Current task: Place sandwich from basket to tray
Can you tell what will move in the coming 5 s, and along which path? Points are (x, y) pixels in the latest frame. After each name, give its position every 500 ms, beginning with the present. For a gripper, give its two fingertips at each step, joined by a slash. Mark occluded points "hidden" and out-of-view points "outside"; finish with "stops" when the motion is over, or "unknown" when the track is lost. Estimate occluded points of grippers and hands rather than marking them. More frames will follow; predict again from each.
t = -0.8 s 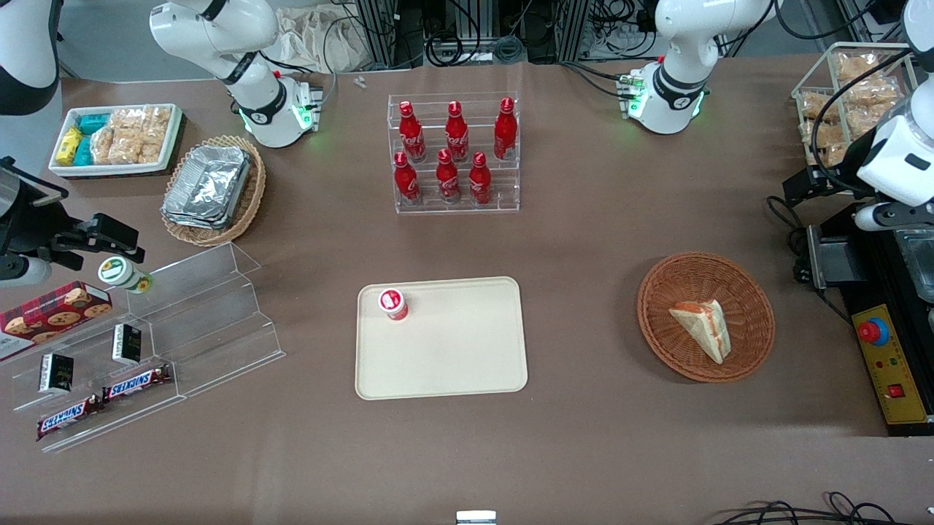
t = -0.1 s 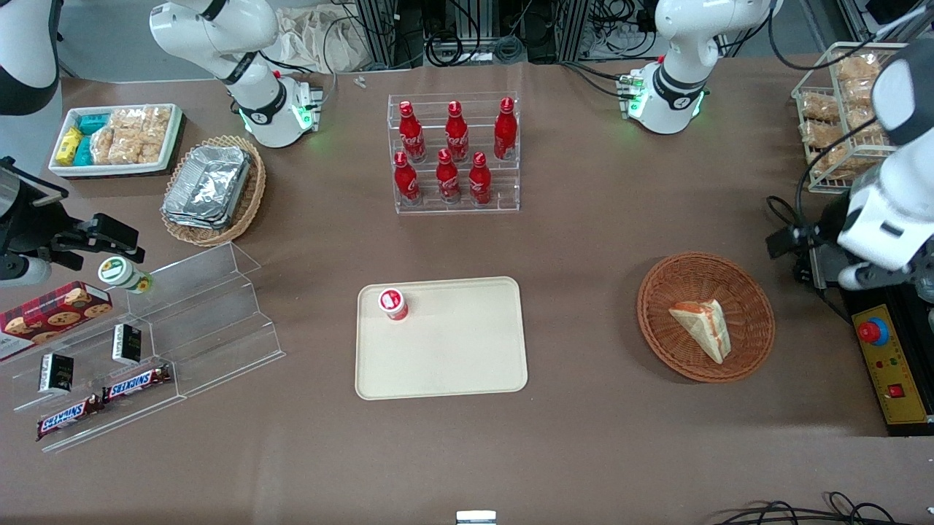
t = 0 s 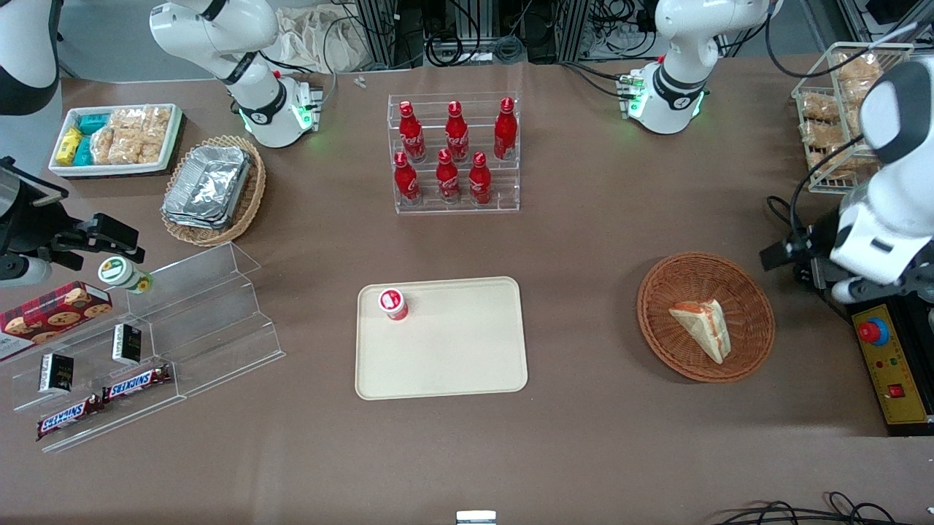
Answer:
wrapped triangular sandwich: (703, 327) (703, 327) (703, 327) (703, 327) (703, 327) (703, 327) (719, 320) (731, 310) (697, 288) (588, 288) (530, 303)
gripper: (765, 266)/(817, 255) (727, 310)/(763, 288) (706, 332)/(737, 307) (698, 336)/(728, 312) (694, 336)/(722, 312) (691, 334)/(710, 318) (698, 332)/(709, 323) (735, 303)/(744, 298) (685, 278)/(696, 276) (574, 266)/(585, 265) (508, 286)/(517, 286)

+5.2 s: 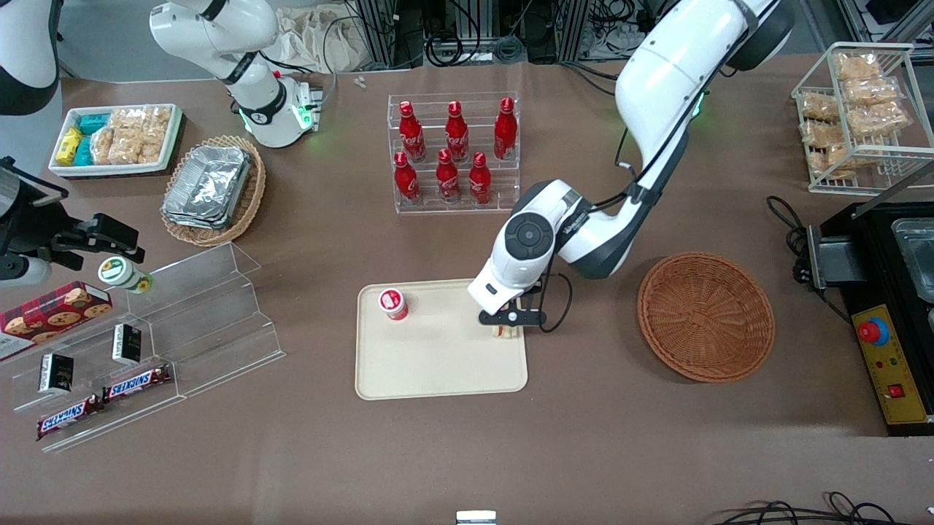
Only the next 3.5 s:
gripper: (499, 296)/(508, 296) (495, 311)/(504, 311) (485, 315)/(510, 316) (511, 319)/(555, 315) (587, 301)/(635, 291) (682, 259)/(734, 249) (730, 233)/(782, 222) (741, 217)/(795, 212)

